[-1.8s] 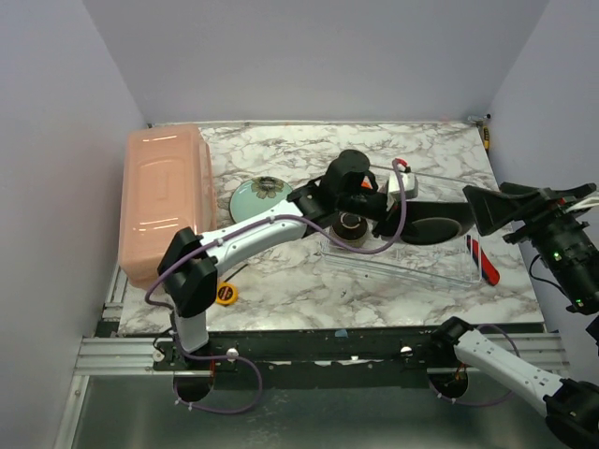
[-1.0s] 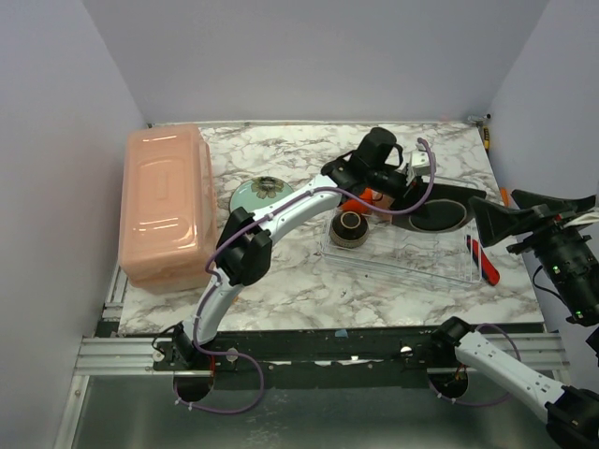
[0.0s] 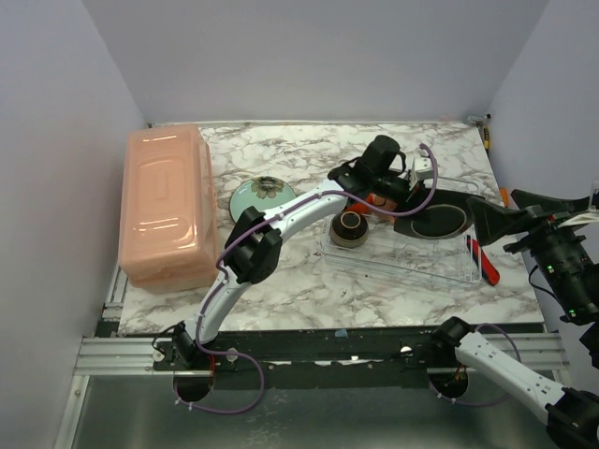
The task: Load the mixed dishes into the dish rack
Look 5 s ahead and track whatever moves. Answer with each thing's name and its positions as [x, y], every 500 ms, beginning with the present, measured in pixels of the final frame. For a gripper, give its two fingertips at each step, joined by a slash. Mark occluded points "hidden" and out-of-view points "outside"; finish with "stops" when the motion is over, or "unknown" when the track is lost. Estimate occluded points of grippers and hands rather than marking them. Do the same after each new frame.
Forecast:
black square plate: [438, 214] [440, 213] [441, 209] [435, 215] [433, 224] [431, 230] stops
robot's left gripper: [429, 215]/[429, 218] [431, 214]/[430, 217] [432, 213]/[432, 216] [428, 218]/[428, 221] [426, 212]/[427, 222] [424, 195]/[425, 221] [391, 182]/[393, 219] [273, 162]/[303, 198] [206, 157]/[250, 169] [188, 158]/[234, 165] [199, 158]/[243, 168]
robot's right gripper: [470, 194]/[510, 187] [468, 194]/[508, 187] [470, 194]/[511, 188] [470, 195]/[511, 188] [468, 194]/[509, 188] [466, 194]/[506, 188] [438, 195]/[474, 192] [377, 189]/[408, 190] [303, 206]/[333, 207] [280, 204]/[304, 205] [282, 210]/[305, 211]

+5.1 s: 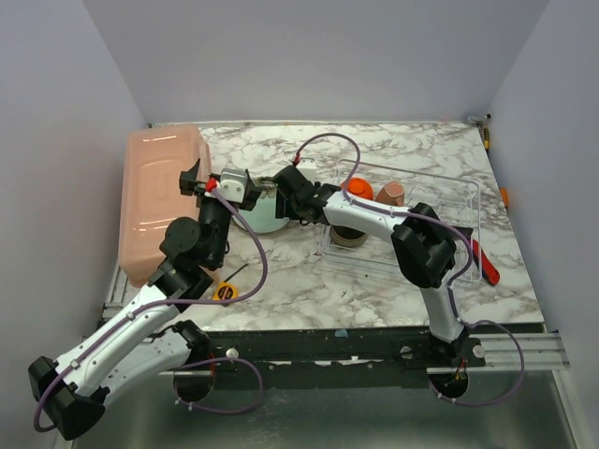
green flower plate: [263, 205] [263, 205] [263, 205] [263, 206] [264, 207] [265, 209] [268, 212] [270, 214] [274, 209] [270, 199] [271, 189]
robot's left gripper: [201, 158]/[245, 168] [206, 159]/[249, 170] [209, 160]/[251, 171] [215, 161]/[256, 173] [242, 165]/[277, 186] [274, 206]/[297, 234] [276, 223]/[291, 246] [278, 227]/[280, 231] [281, 224]/[282, 226] [278, 216]/[279, 217] [275, 214]/[276, 215]
robot's right gripper: [283, 210]/[305, 211] [284, 207]/[303, 211] [287, 210]/[297, 212] [294, 210]/[294, 210] [295, 205]/[295, 205] [298, 208]/[298, 208] [297, 209]/[297, 209] [299, 210]/[299, 210] [293, 194]/[311, 197] [325, 163]/[348, 164] [384, 182]/[410, 182]

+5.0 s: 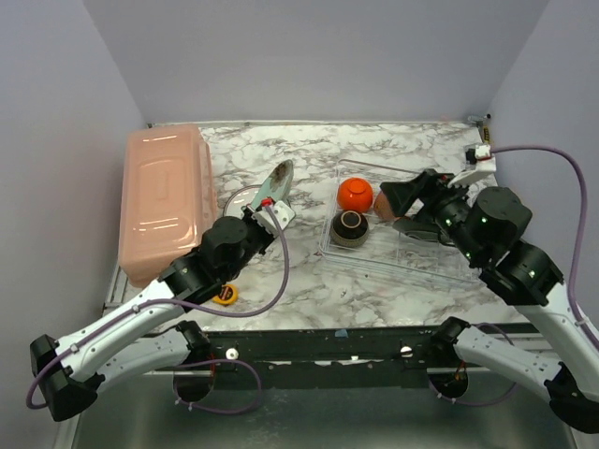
green flower plate: [271, 189] [327, 228] [386, 249] [416, 236] [424, 237] [431, 238] [431, 239] [430, 239] [427, 244] stops
robot's left gripper: [274, 213]/[276, 215] [315, 245]/[316, 248] [381, 249]/[381, 252] [434, 232]/[433, 234] [444, 236]/[444, 237] [450, 232]/[450, 234] [450, 231]/[450, 232] [449, 228]/[449, 229] [446, 215]/[447, 229] [435, 200]/[437, 224] [340, 180]/[355, 215]
robot's right gripper: [384, 182]/[410, 182] [411, 189]/[445, 187] [444, 196]/[480, 193] [454, 198]/[492, 193] [448, 202]/[488, 196] [449, 203]/[488, 198] [449, 203]/[488, 198] [448, 203]/[488, 198] [447, 203]/[486, 198] [439, 201]/[478, 196] [387, 195]/[422, 193]

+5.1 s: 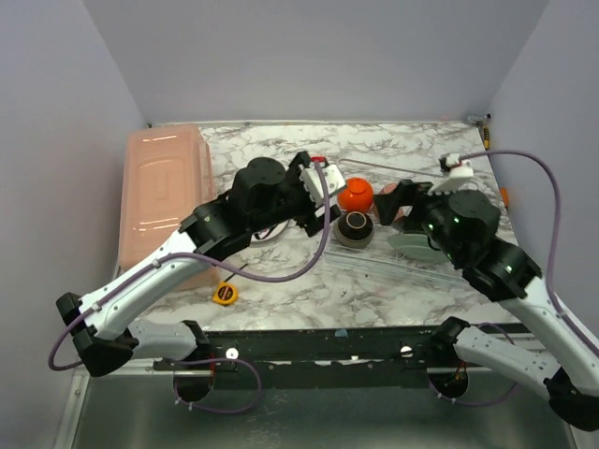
white plate with red pattern: [257, 213] [257, 213] [257, 213] [257, 213] [257, 213] [255, 213] [253, 213] [254, 211] [258, 185] [266, 185] [275, 194]
robot's left gripper: [320, 176]/[338, 209] [218, 178]/[257, 196] [211, 176]/[252, 191] [215, 176]/[255, 191] [218, 177]/[258, 192] [221, 177]/[260, 194] [223, 177]/[261, 194] [225, 178]/[262, 195] [256, 184]/[286, 209] [280, 196]/[300, 225] [283, 198]/[298, 224]
robot's right gripper: [375, 194]/[409, 193] [307, 191]/[337, 195] [269, 205]/[297, 209] [274, 215]/[298, 218] [278, 212]/[296, 217] [281, 215]/[286, 217] [281, 215]/[281, 215] [284, 212]/[284, 212] [290, 191]/[290, 191] [299, 188]/[299, 188] [311, 199]/[311, 199]

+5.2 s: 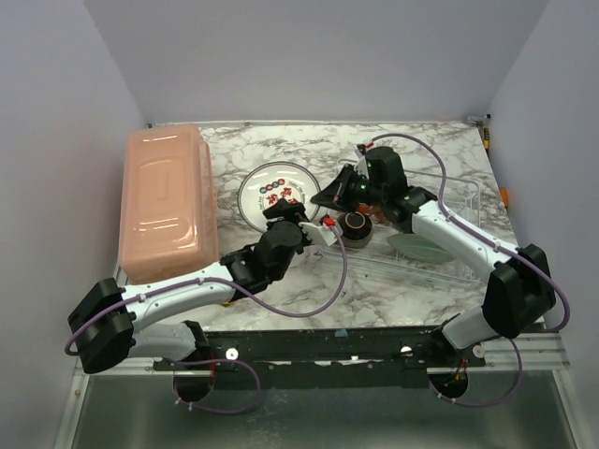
white plate with red pattern: [279, 197] [283, 202] [294, 204] [334, 216] [389, 241] [427, 250] [437, 249] [435, 251] [432, 251] [429, 253] [427, 257]
robot's left gripper: [283, 199]/[295, 218] [297, 215]/[298, 217] [303, 219]/[304, 221] [337, 227]/[338, 229] [384, 256]/[384, 259] [426, 258]/[425, 260] [434, 254]/[434, 256] [437, 250]/[436, 252] [436, 248]/[435, 250] [433, 249]/[433, 250] [432, 247]/[432, 254]
robot's right gripper: [313, 202]/[313, 202] [317, 202]/[317, 202] [332, 193]/[351, 194] [386, 173]/[416, 174] [434, 175]/[469, 176] [451, 179]/[487, 180] [468, 186]/[504, 187] stops

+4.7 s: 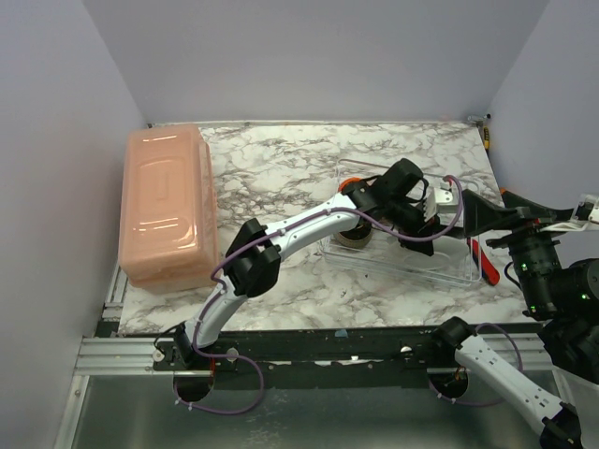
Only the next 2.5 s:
robot's left gripper: [432, 249]/[432, 252] [430, 244]/[432, 254] [419, 213]/[424, 232] [344, 167]/[364, 193] [209, 172]/[240, 192] [174, 174]/[202, 187]
robot's right gripper: [466, 187]/[502, 189] [466, 187]/[502, 188] [466, 188]/[503, 189] [504, 187]/[540, 192] [554, 200]/[585, 207] [553, 203]/[584, 212]

